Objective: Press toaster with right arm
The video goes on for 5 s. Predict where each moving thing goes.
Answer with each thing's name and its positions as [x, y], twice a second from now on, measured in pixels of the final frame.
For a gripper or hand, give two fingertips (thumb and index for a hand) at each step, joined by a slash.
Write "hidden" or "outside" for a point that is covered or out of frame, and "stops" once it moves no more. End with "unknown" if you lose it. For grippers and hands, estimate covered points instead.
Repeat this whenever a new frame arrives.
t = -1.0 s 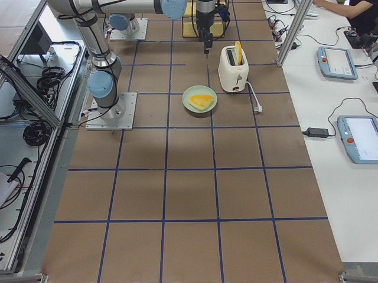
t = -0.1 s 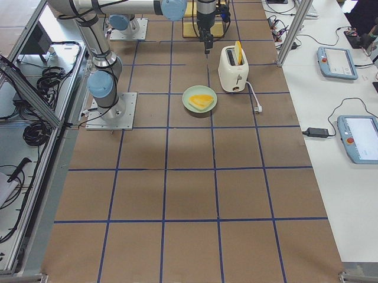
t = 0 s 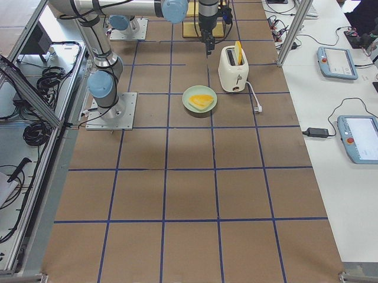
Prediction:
robot gripper: [209, 55]/[210, 54] [225, 62]/[227, 62] [233, 67]/[235, 67] [236, 71]/[238, 70] [239, 74]/[241, 74] [239, 76]/[241, 76] [239, 80]/[241, 80] [239, 82]/[241, 82] [239, 84]/[241, 84] [241, 83]/[243, 83] [243, 82]/[245, 82]
human hand: outside [347, 16]/[348, 20] [347, 15]/[347, 19] [345, 13]/[346, 17] [343, 11]/[343, 14] [327, 2]/[323, 4] outside outside outside outside outside

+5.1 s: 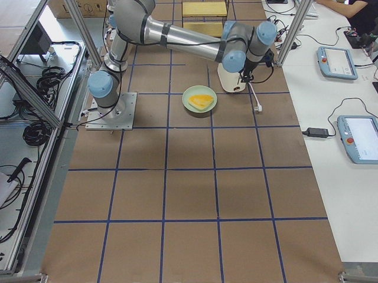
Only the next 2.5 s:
robot gripper: [243, 82]/[246, 82] [230, 70]/[232, 70] [217, 58]/[219, 58] [209, 53]/[211, 52] [208, 55]/[209, 54] [206, 56]/[208, 56]

